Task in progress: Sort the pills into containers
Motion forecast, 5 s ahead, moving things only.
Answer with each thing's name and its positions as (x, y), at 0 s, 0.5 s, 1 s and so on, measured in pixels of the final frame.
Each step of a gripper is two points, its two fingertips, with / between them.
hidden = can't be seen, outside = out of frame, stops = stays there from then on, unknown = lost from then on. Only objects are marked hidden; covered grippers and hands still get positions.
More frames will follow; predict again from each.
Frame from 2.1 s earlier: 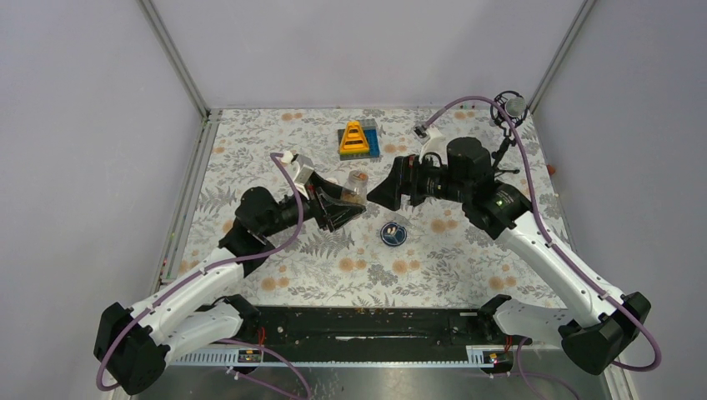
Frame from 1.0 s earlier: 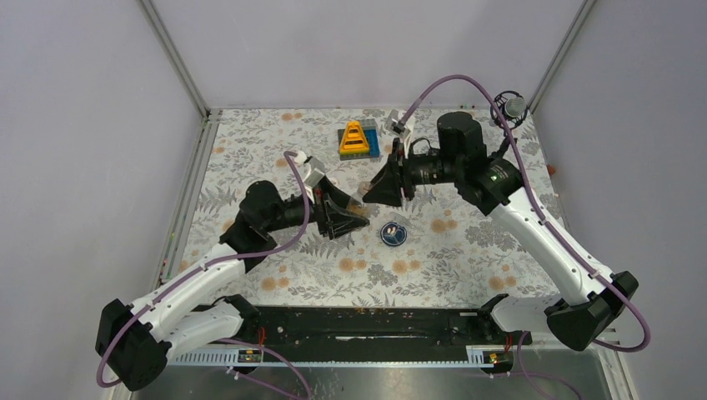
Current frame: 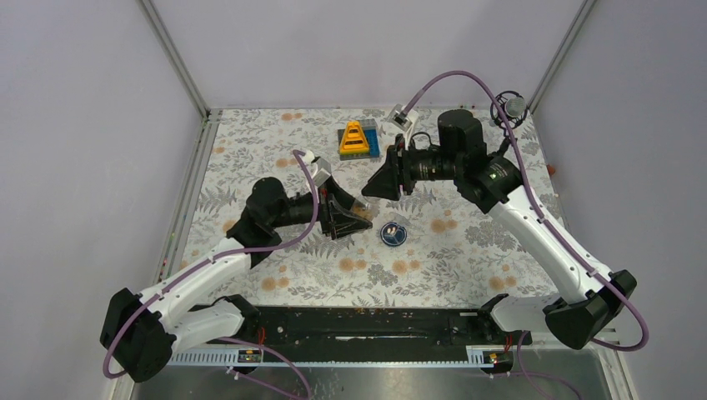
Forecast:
clear pill bottle: (362, 209) (364, 217) (367, 227) (374, 240) (372, 244) (371, 245) (371, 244) hidden hidden hidden hidden
robot's left gripper: (369, 208)/(372, 221) (365, 209)/(369, 222) (368, 227)/(375, 240) (369, 245)/(376, 257) (367, 248)/(375, 260) (364, 250)/(372, 261) (360, 253)/(369, 263) (358, 237)/(366, 250) (355, 240)/(361, 255) (360, 236)/(365, 251) (359, 233)/(363, 249)
robot's right gripper: (363, 190)/(368, 182) (378, 168)/(389, 162) (434, 220)/(449, 222) (429, 224)/(449, 229) (423, 215)/(438, 217) (408, 218)/(415, 219) (407, 225)/(414, 225) (428, 210)/(441, 212) (444, 201)/(458, 205) (445, 207)/(459, 211) (447, 209)/(461, 214)

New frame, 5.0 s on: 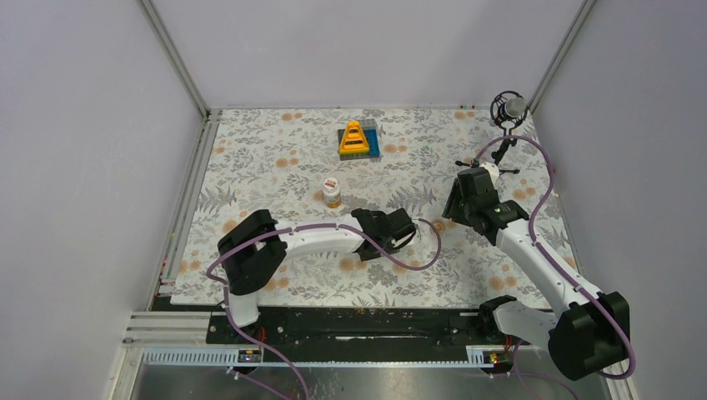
clear pill bottle: hidden hidden hidden hidden hidden (369, 201) (374, 206) (374, 208) (370, 216) (372, 218) (375, 220)
robot's left gripper: (360, 231)/(364, 247) (359, 230)/(362, 246) (357, 232)/(360, 248) (354, 229)/(360, 244) (359, 208)/(372, 222) (369, 195)/(380, 211) (377, 204)/(387, 220) (378, 206)/(387, 222) (372, 210)/(383, 225) (370, 209)/(380, 223) (374, 214)/(383, 229)
robot's right gripper: (447, 210)/(461, 214) (447, 209)/(461, 214) (447, 210)/(461, 214) (446, 210)/(460, 214) (436, 212)/(460, 219) (432, 226)/(455, 232) (427, 228)/(449, 231) (431, 228)/(444, 229) (427, 207)/(440, 209) (400, 199)/(409, 198) (388, 206)/(394, 205)

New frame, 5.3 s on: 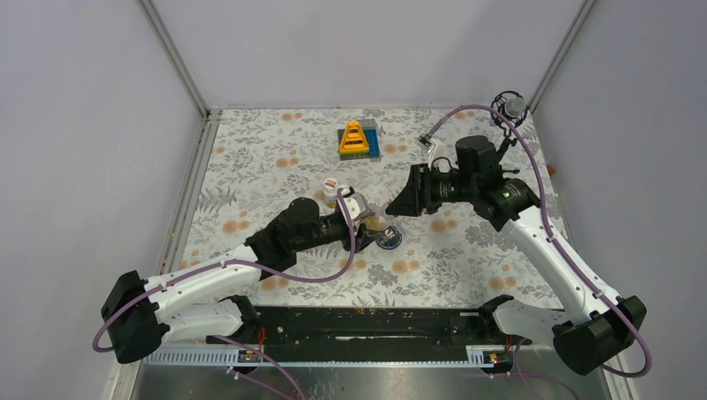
robot's right gripper: (387, 210)/(394, 208) (389, 219)/(396, 215) (385, 224)/(393, 219) (376, 226)/(387, 224) (375, 224)/(386, 222) (371, 217)/(385, 215) (369, 211)/(394, 203) (382, 208)/(397, 203) (384, 212)/(395, 207) (382, 207)/(401, 199) (372, 215)/(393, 201)

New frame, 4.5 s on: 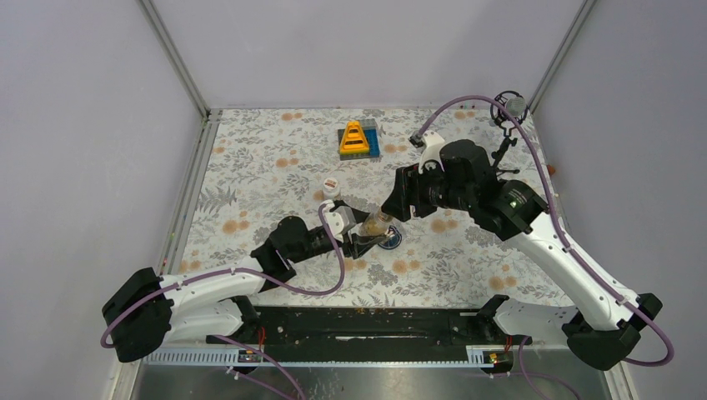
robot's right gripper: (382, 207)/(400, 199) (372, 215)/(394, 201) (374, 201)/(398, 191) (374, 204)/(395, 189) (377, 231)/(385, 212) (375, 221)/(384, 212) (370, 215)/(388, 210) (374, 212)/(398, 195) (379, 224)/(399, 202) (378, 207)/(403, 192) (377, 215)/(398, 195)

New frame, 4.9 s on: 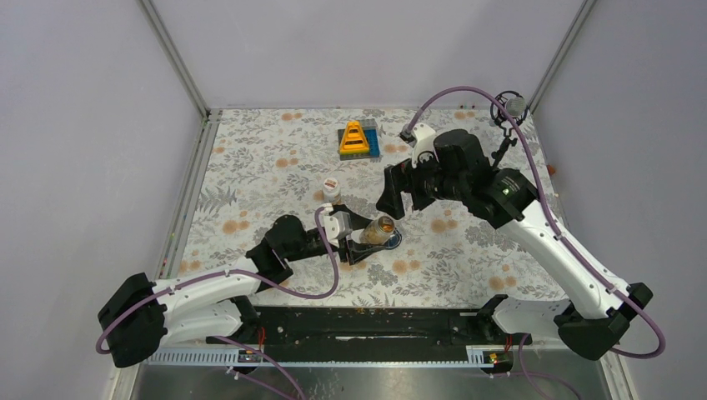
clear pill bottle: (379, 230) (378, 233) (377, 228) (378, 227) (379, 228) (377, 226) (377, 221) stops
small amber bottle cap: (387, 224) hidden (384, 219) (386, 218) (388, 218) hidden hidden (388, 204) hidden hidden (384, 208)
robot's left gripper: (381, 225)/(385, 244) (381, 226)/(386, 245) (379, 220)/(385, 239) (379, 220)/(386, 238) (383, 221)/(389, 239) (383, 220)/(389, 238) (373, 206)/(382, 222) (380, 206)/(388, 224) (383, 217)/(388, 235) (376, 212)/(383, 229) (379, 210)/(386, 228)
robot's right gripper: (377, 205)/(403, 189) (373, 224)/(392, 203) (381, 201)/(409, 187) (384, 211)/(403, 195) (383, 224)/(396, 204) (383, 221)/(390, 211) (368, 198)/(395, 196) (384, 216)/(400, 193) (384, 220)/(390, 207) (374, 203)/(394, 198) (377, 213)/(398, 194)

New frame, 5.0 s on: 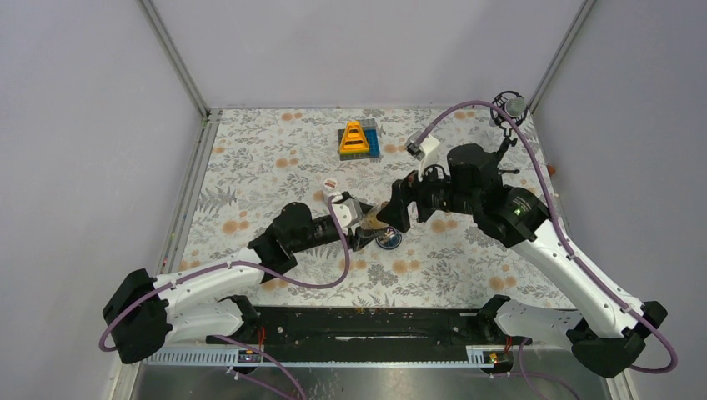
robot's right gripper: (378, 215)/(398, 195) (378, 216)/(390, 202) (375, 195)/(402, 186) (381, 227)/(395, 202) (378, 214)/(388, 206) (374, 207)/(400, 193) (377, 219)/(393, 200) (372, 209)/(384, 204) (369, 202)/(394, 193) (382, 226)/(392, 209) (374, 209)/(386, 202)

